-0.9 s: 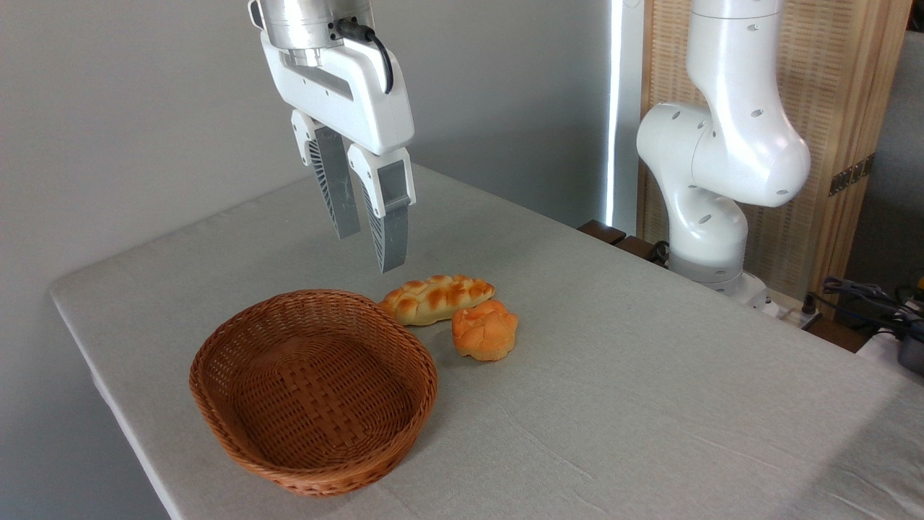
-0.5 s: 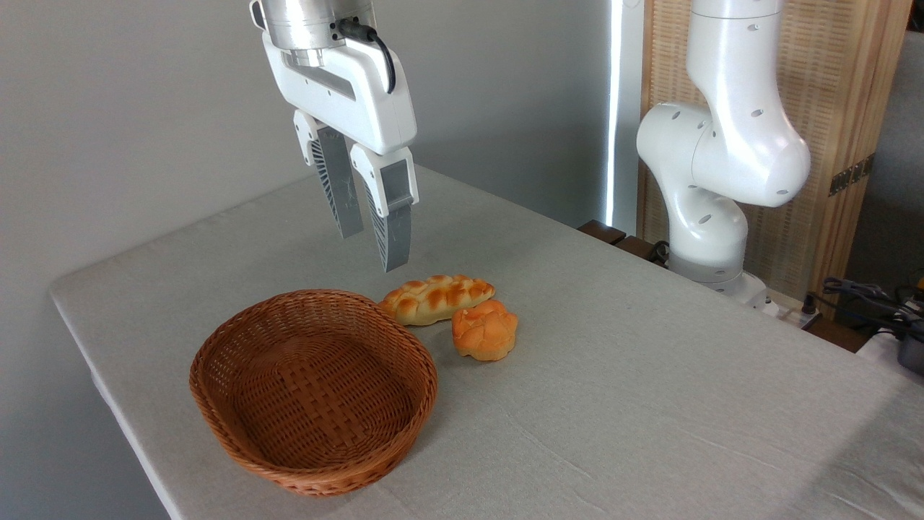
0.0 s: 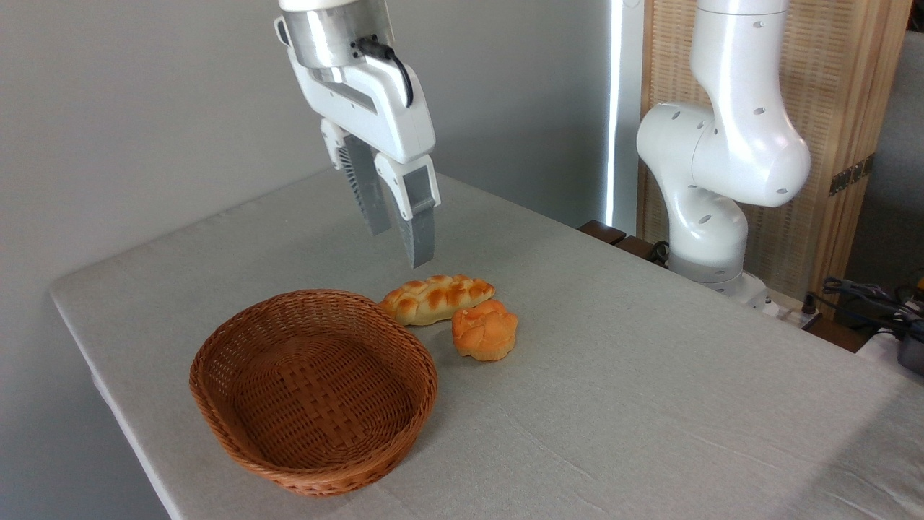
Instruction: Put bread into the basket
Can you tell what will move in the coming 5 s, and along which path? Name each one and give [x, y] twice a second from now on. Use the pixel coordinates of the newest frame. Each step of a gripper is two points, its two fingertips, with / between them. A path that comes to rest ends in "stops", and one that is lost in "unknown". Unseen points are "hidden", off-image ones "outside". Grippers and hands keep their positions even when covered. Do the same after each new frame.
round orange bread roll: [485, 331] [485, 331] [485, 331] [485, 328] [486, 316] [467, 322] [417, 355] [368, 388] [356, 409] [354, 425] [354, 425]
white robot gripper with gray fingers: [381, 231]/[423, 264] [446, 270]/[484, 300] [468, 306]/[504, 339] [472, 311]/[505, 342] [478, 302]/[498, 322] [462, 310]/[475, 323] [414, 341]/[428, 357] [366, 372]/[382, 392] [347, 365]/[371, 396] [339, 332]/[373, 373] [345, 240]/[388, 273]

